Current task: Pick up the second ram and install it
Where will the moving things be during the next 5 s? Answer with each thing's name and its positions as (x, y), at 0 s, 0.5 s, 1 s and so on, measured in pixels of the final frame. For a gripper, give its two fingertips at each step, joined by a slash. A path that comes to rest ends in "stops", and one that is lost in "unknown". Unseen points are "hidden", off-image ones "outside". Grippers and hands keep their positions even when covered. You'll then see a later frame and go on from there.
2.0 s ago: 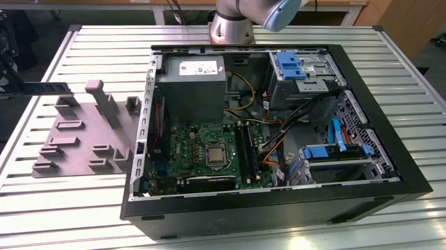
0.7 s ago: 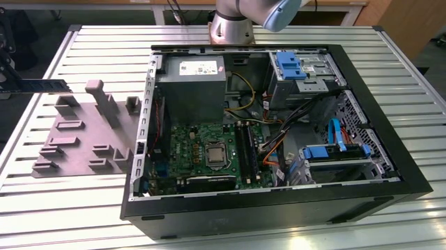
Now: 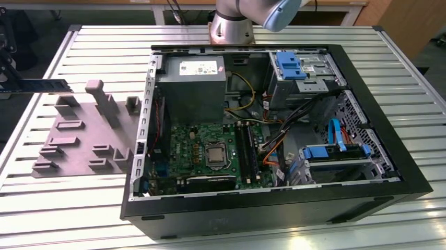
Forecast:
RAM stick: (22, 86) (23, 86) (25, 86) (26, 86) (27, 86) (29, 86) (32, 86) (34, 86) (36, 85) stops
gripper: (16, 99)/(15, 101) (18, 99)/(17, 101) (19, 99)/(18, 101) (20, 99)/(19, 101) (20, 99)/(19, 101) (27, 98)/(26, 100) (29, 98)/(28, 100) stops

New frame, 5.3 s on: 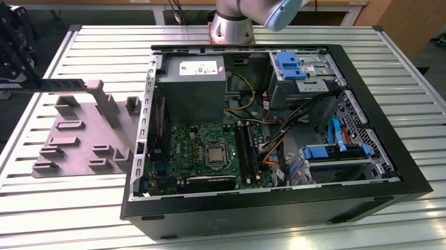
RAM stick: (39, 85) (41, 85) (43, 85) (44, 85) (46, 85) (48, 85) (50, 85) (51, 85) (54, 85) (56, 85) (57, 85)
gripper: (33, 98)/(32, 100) (35, 98)/(34, 100) (37, 98)/(35, 100) (38, 98)/(37, 100) (40, 97)/(39, 100) (42, 97)/(41, 99) (44, 97)/(43, 99) (46, 97)/(45, 99) (48, 97)/(47, 99) (50, 97)/(49, 99) (52, 97)/(51, 99)

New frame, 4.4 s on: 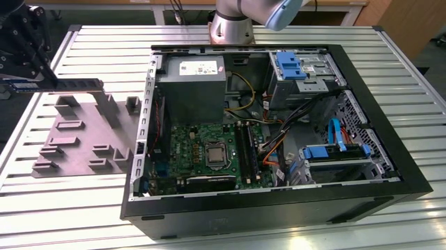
RAM stick: (56, 85) (57, 85) (58, 85) (58, 85) (59, 85) (60, 85) (61, 85) (63, 85) (64, 85) stops
gripper: (49, 97)/(48, 99) (51, 97)/(50, 99) (52, 97)/(51, 99) (52, 97)/(51, 99) (53, 97)/(52, 99) (54, 96)/(53, 99) (55, 96)/(54, 99) (56, 96)/(55, 98) (58, 96)/(57, 98) stops

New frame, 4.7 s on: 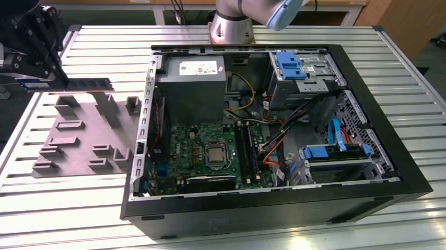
RAM stick: (66, 85) (68, 85) (69, 85) (70, 85) (72, 85) (73, 85) (73, 85) (74, 85) stops
gripper: (60, 96)/(59, 98) (61, 96)/(60, 98) (63, 96)/(62, 98) (64, 96)/(63, 98) (65, 96)/(64, 98) (66, 96)/(65, 98) (67, 96)/(66, 98) stops

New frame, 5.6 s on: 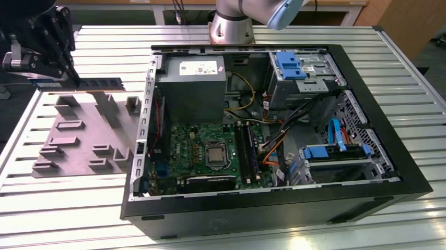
RAM stick: (79, 85) (80, 85) (81, 84) (82, 84) (85, 84) (88, 84) (91, 84) (93, 84) (96, 84) (99, 84) (103, 84)
gripper: (71, 95)/(71, 97) (72, 95)/(71, 97) (74, 95)/(73, 97) (76, 95)/(75, 97) (77, 95)/(77, 97) (80, 95)/(80, 97) (84, 95)/(83, 97) (86, 94)/(86, 96) (89, 94)/(88, 96) stops

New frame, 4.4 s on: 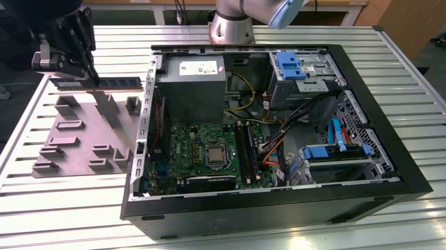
RAM stick: (98, 84) (102, 84) (106, 84) (110, 83) (112, 83) (114, 83) (116, 83) (117, 83) (120, 83) (123, 83) (128, 83)
gripper: (91, 94)/(90, 96) (92, 94)/(91, 96) (101, 93)/(101, 96) (103, 93)/(103, 95) (105, 93)/(104, 95) (107, 93)/(106, 95) (109, 93)/(108, 95) (111, 93)/(110, 95) (113, 93)/(113, 95) (116, 92)/(115, 95) (121, 92)/(121, 94)

